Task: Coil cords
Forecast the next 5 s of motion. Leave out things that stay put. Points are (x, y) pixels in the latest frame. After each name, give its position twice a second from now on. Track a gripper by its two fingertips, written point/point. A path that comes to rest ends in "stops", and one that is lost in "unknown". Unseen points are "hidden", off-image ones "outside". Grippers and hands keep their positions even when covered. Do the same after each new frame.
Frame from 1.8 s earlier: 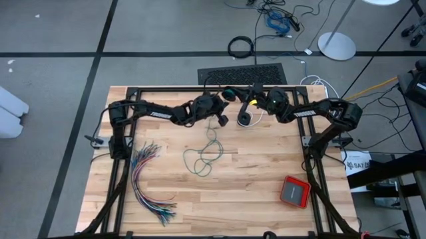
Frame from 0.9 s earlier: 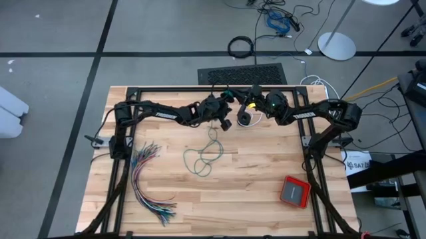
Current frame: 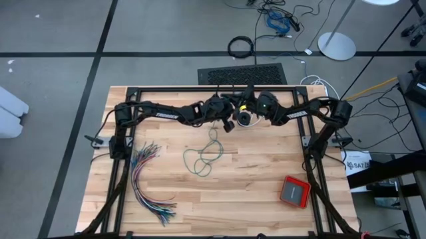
black spool of green wire: (226, 100) (226, 103) (226, 105) (228, 106) (230, 110) (229, 115) (228, 118) (228, 121) (229, 122) stops
robot's left gripper: (235, 109)/(235, 109) (233, 112)/(233, 112) (233, 110)/(233, 110) (225, 109)/(225, 109) (220, 106)/(220, 106) (221, 108)/(221, 108) (222, 112)/(222, 112) (221, 118)/(221, 118) stops
robot's right gripper: (226, 95)/(226, 95) (226, 99)/(226, 99) (227, 101)/(227, 101) (229, 100)/(229, 100) (230, 104)/(230, 104) (230, 109)/(230, 109) (229, 111)/(229, 111) (228, 116)/(228, 116) (230, 118)/(230, 118) (233, 121)/(233, 120) (233, 125)/(233, 125)

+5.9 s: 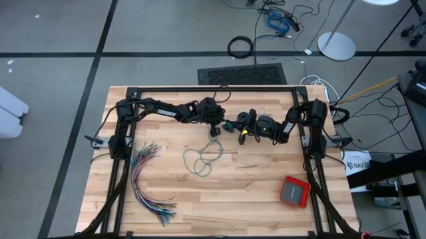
robot's right gripper: (232, 127)/(233, 127) (232, 128)/(233, 128) (232, 129)/(233, 128) (235, 131)/(235, 131) (234, 131)/(235, 130) (236, 131)/(237, 129) (234, 130)/(235, 127) (236, 131)/(237, 129) (237, 135)/(238, 133) (238, 134)/(240, 131) (235, 132)/(237, 128)

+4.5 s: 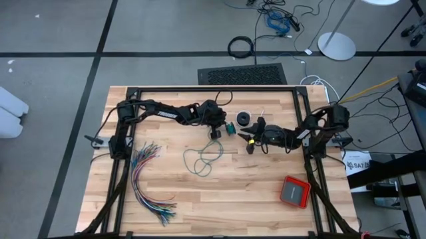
black spool of green wire: (230, 129) (232, 130) (233, 130) (233, 130) (231, 129) (229, 128) (230, 126) (233, 119) (237, 113) (240, 107) (244, 104)
robot's left gripper: (225, 123)/(225, 123) (226, 125)/(226, 125) (226, 126)/(226, 126) (226, 126)/(226, 126) (226, 126)/(226, 126) (227, 126)/(227, 126) (227, 126)/(227, 126) (226, 117)/(226, 120) (218, 110)/(218, 113) (221, 109)/(222, 112) (226, 105)/(227, 108)
robot's right gripper: (238, 134)/(240, 131) (235, 132)/(237, 128) (236, 129)/(239, 125) (236, 128)/(239, 125) (234, 129)/(235, 127) (233, 128)/(234, 127) (233, 126)/(233, 126) (236, 120)/(236, 120) (241, 112)/(241, 112) (247, 106)/(247, 106) (251, 103)/(251, 103)

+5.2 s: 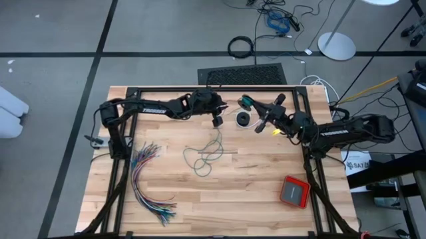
robot's left gripper: (227, 104)/(228, 107) (230, 103)/(231, 106) (222, 115)/(222, 117) (227, 113)/(228, 117) (229, 109)/(230, 113) (232, 109)/(234, 113) (233, 110)/(235, 114) (235, 114)/(237, 118) (234, 112)/(236, 116) (233, 109)/(235, 113) (235, 110)/(235, 110)

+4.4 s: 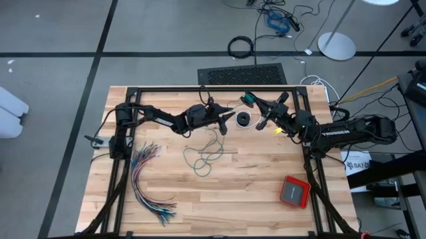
black spool of green wire: (248, 100) (248, 100) (244, 101) (243, 102) (241, 98) (239, 93) (236, 94) (236, 94) (238, 92) (238, 90) (234, 89)
robot's left gripper: (233, 109)/(235, 113) (234, 110)/(234, 111) (245, 112)/(245, 112) (240, 109)/(240, 109) (238, 102)/(238, 102) (244, 106)/(244, 106) (244, 106)/(244, 106) (244, 107)/(244, 107) (246, 109)/(246, 109) stops
robot's right gripper: (255, 98)/(255, 98) (255, 98)/(255, 98) (251, 98)/(251, 98) (249, 100)/(249, 100) (253, 100)/(253, 100) (247, 93)/(247, 93) (241, 95)/(241, 95) (244, 95)/(244, 95) (244, 91)/(244, 91) (246, 88)/(246, 88) (241, 87)/(241, 87)

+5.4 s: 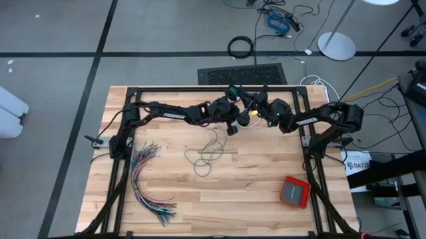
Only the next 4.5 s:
robot's left gripper: (241, 115)/(241, 115) (234, 118)/(234, 118) (227, 119)/(227, 119) (224, 122)/(224, 122) (228, 116)/(228, 120) (222, 116)/(222, 120) (217, 106)/(218, 110) (216, 106)/(218, 109) (218, 107)/(221, 110) (222, 106)/(224, 108)

